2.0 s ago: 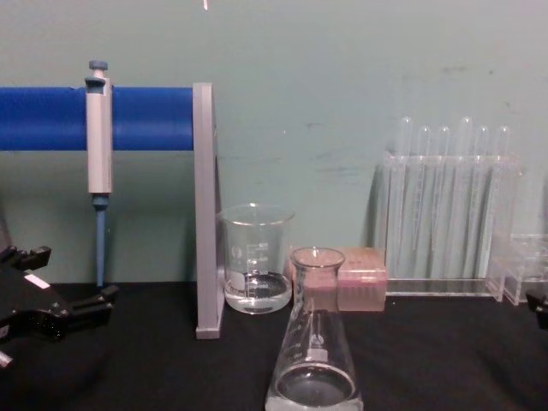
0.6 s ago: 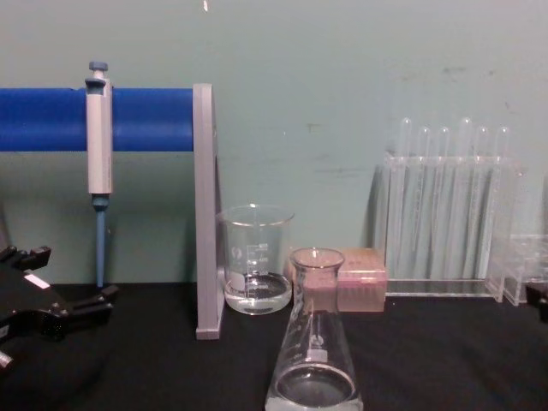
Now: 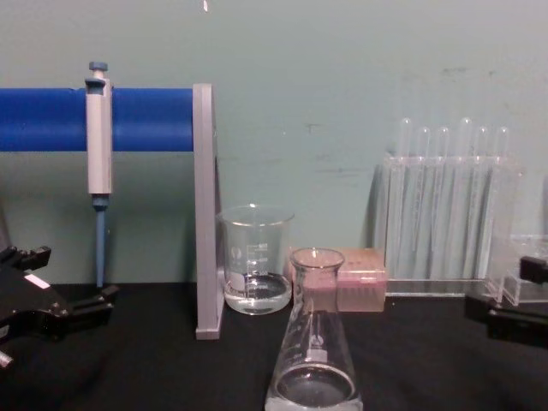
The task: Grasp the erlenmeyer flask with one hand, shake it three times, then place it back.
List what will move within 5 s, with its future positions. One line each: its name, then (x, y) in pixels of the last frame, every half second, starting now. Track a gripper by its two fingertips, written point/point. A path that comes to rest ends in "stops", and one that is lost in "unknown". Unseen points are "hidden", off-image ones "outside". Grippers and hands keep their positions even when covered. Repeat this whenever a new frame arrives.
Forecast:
robot's right gripper: (468, 300)/(522, 264) (420, 309)/(468, 270) (385, 314)/(429, 275) (351, 314)/(393, 276) (323, 311)/(365, 272) (296, 312)/(339, 274) (276, 313)/(320, 275) (273, 311)/(318, 274) (273, 311)/(318, 274) (279, 304)/(310, 279) (284, 300)/(306, 282)

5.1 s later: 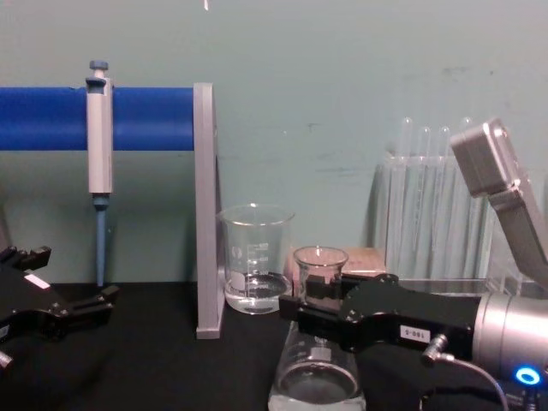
glass erlenmeyer flask: (319, 341) (324, 323) (330, 306) (337, 296) (346, 296) (348, 295) (341, 297) (317, 308) (294, 322) (323, 308) (366, 287)
robot's right gripper: (284, 300)/(306, 282) (288, 294)/(310, 277) (293, 265)/(315, 251) (307, 227)/(331, 215) (316, 217)/(341, 206) (319, 216)/(344, 205) (311, 217)/(336, 205) (280, 225)/(305, 211) (252, 239)/(275, 221) (260, 235)/(284, 218) (326, 206)/(354, 196)

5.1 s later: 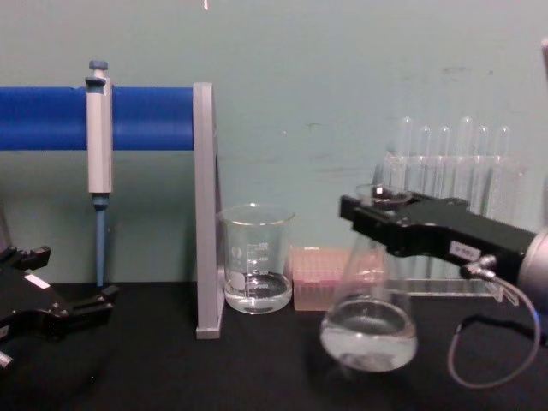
glass erlenmeyer flask: (374, 283) (439, 273) (426, 278) (367, 293) (322, 310) (327, 304) (365, 288) (430, 271) (465, 268) (448, 272) (408, 281)
robot's right gripper: (345, 202)/(373, 193) (418, 195)/(448, 189) (409, 198)/(439, 192) (339, 211)/(367, 200) (281, 226)/(307, 211) (281, 226)/(307, 211) (334, 204)/(361, 193) (413, 188)/(443, 182) (452, 187)/(483, 182) (424, 191)/(455, 185) (364, 199)/(392, 190)

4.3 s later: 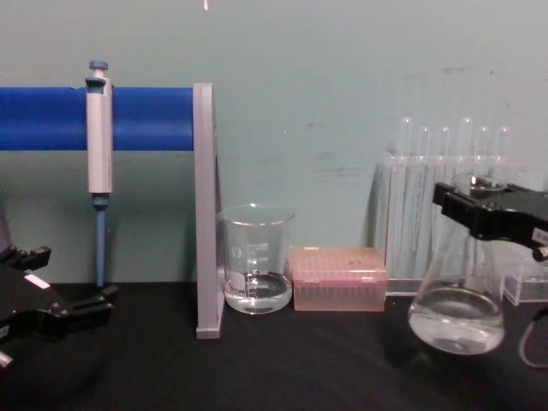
glass erlenmeyer flask: (464, 269) (424, 277) (384, 286) (343, 295) (337, 296) (333, 298) (322, 308) (315, 322) (314, 331) stops
robot's right gripper: (443, 188)/(474, 183) (385, 196)/(414, 188) (337, 205)/(364, 195) (313, 211)/(339, 199) (306, 213)/(332, 201) (301, 214)/(327, 202) (289, 227)/(315, 215) (282, 244)/(307, 231) (283, 257)/(307, 244) (283, 264)/(308, 250) (286, 269)/(310, 256)

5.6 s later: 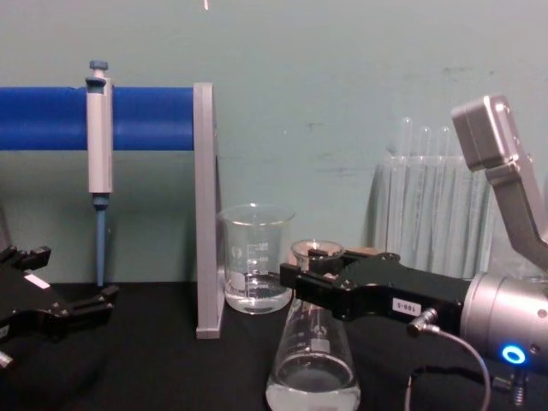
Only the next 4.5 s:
robot's right gripper: (286, 269)/(310, 256) (280, 271)/(314, 253) (273, 277)/(323, 249) (273, 277)/(323, 249) (292, 278)/(340, 249) (349, 280)/(396, 252) (422, 245)/(478, 225) (453, 256)/(515, 241) (455, 268)/(517, 254) (455, 269)/(517, 255)

